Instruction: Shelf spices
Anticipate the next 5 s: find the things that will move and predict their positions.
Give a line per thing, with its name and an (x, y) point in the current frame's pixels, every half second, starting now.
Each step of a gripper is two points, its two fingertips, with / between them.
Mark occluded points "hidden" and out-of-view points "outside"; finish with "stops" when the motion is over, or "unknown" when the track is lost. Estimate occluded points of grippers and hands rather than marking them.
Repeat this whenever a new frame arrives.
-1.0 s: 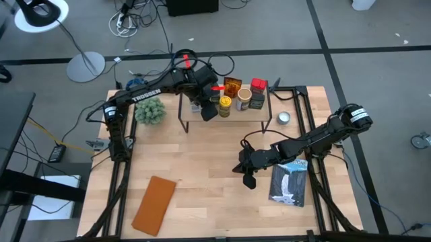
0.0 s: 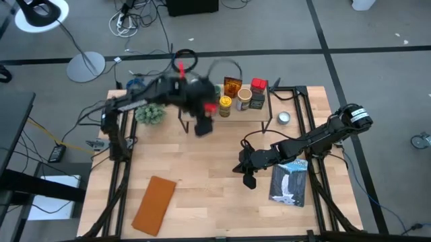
robot's left gripper: (211, 110)/(214, 119) (215, 149)/(214, 160) (185, 138)/(186, 147) (172, 135)/(172, 144) (166, 133)/(166, 142) (169, 137)/(169, 146) stops
robot's right gripper: (233, 171)/(233, 171) (233, 173)/(233, 173) (233, 173)/(233, 172) (233, 173)/(233, 172) (233, 173)/(233, 172) (231, 169)/(231, 169) (243, 157)/(243, 156) (260, 145)/(260, 144) (265, 139)/(265, 139) stops

